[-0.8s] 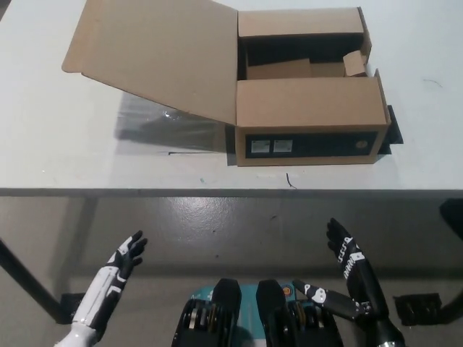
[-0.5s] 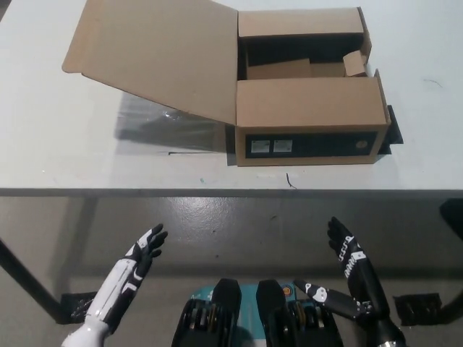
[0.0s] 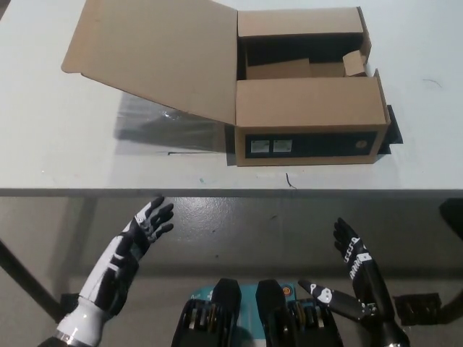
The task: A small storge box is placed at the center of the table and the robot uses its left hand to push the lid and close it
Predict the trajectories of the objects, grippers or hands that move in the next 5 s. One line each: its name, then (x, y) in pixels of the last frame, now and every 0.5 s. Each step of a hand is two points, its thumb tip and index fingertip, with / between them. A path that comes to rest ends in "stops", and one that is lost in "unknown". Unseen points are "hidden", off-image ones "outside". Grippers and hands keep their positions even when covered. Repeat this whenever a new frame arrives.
brown cardboard box lid: (156, 51) (156, 51) (156, 51) (156, 50) (171, 40) (230, 35) (305, 52) (315, 63) (315, 60) stops
left robot hand: (129, 236)/(161, 198) (79, 183)/(131, 158) (51, 142)/(115, 130) (66, 115)/(133, 106) (88, 68)/(153, 70) (135, 18)/(201, 21) (228, 9)/(281, 29) (252, 28)/(298, 52) (223, 42)/(281, 50) (135, 145)/(198, 119) (170, 230)/(198, 210)
right robot hand: (300, 282)/(339, 219) (300, 287)/(340, 225) (300, 287)/(340, 226) (302, 286)/(342, 225) (302, 287)/(343, 225) (300, 290)/(340, 227) (294, 294)/(332, 230) (292, 294)/(329, 228) stops

